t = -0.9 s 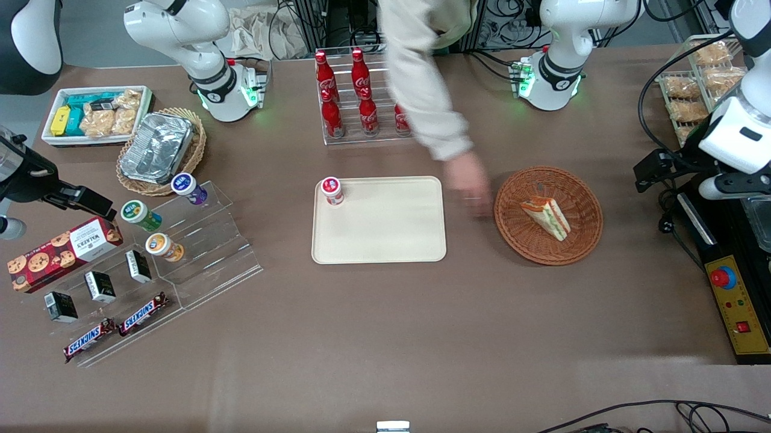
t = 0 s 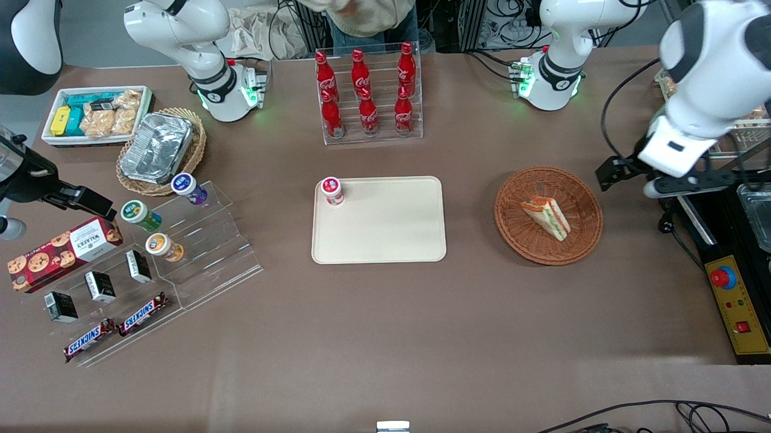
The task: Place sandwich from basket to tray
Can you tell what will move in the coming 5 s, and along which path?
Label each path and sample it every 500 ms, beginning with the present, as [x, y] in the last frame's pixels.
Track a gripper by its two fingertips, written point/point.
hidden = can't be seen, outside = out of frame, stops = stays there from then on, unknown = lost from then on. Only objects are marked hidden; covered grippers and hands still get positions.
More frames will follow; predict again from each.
wrapped triangular sandwich: [547, 216] [547, 216] [547, 216] [547, 216] [563, 205] [580, 193] [593, 184] [569, 176] [523, 178] [464, 201] [432, 225]
gripper: [604, 187]/[646, 182] [564, 198]/[597, 184] [540, 219]/[565, 201] [536, 217]/[556, 200] [550, 211]/[557, 205] [581, 192]/[585, 188] [601, 177]/[606, 173] [570, 164]/[575, 161] [519, 162]/[525, 160] [457, 179]/[463, 178] [424, 206]/[430, 206]

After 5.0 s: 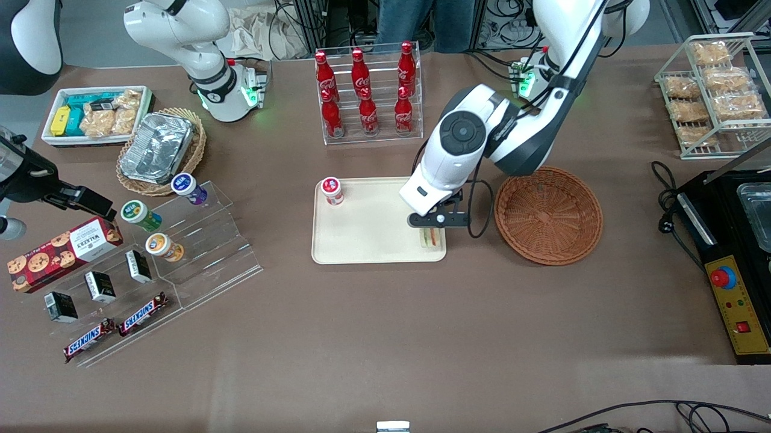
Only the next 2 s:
gripper: [424, 206]/[429, 207] [414, 214]/[419, 214] [421, 214]/[441, 213] [510, 189]/[550, 177] [605, 188]/[654, 181]

